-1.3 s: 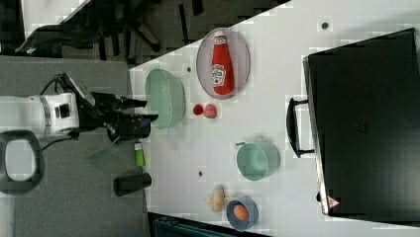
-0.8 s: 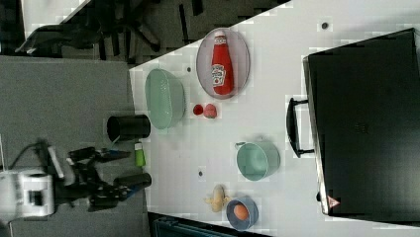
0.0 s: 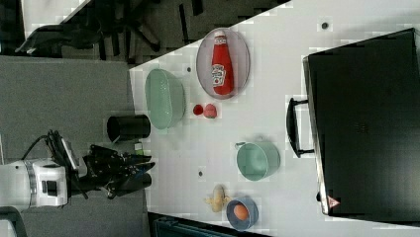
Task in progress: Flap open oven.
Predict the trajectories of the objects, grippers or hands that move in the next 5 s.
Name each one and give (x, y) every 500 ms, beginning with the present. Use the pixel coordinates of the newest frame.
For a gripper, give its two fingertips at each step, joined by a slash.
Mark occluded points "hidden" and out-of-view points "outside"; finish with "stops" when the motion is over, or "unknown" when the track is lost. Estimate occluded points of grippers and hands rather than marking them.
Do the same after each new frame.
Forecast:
oven door with black handle: (312, 128) (312, 128) (312, 128) (312, 128) (312, 128) (312, 128) (311, 127) (305, 127) (300, 126) (295, 125) (296, 125)
black two-finger gripper: (151, 158)/(155, 164) (173, 150)/(179, 154) (212, 141)/(219, 145) (258, 135)/(266, 137) (290, 132)/(299, 133) (300, 130)/(309, 132) (302, 129)/(310, 131) (292, 128)/(300, 131) (282, 128)/(289, 131) (274, 127)/(281, 130) (275, 126)/(280, 128)

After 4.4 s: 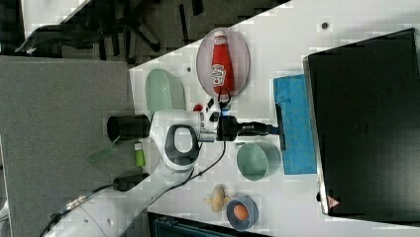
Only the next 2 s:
black two-finger gripper: (274, 128)/(281, 131) (275, 126)/(280, 128) (275, 125)/(280, 126) (232, 120)/(237, 122) (193, 116)/(198, 119)

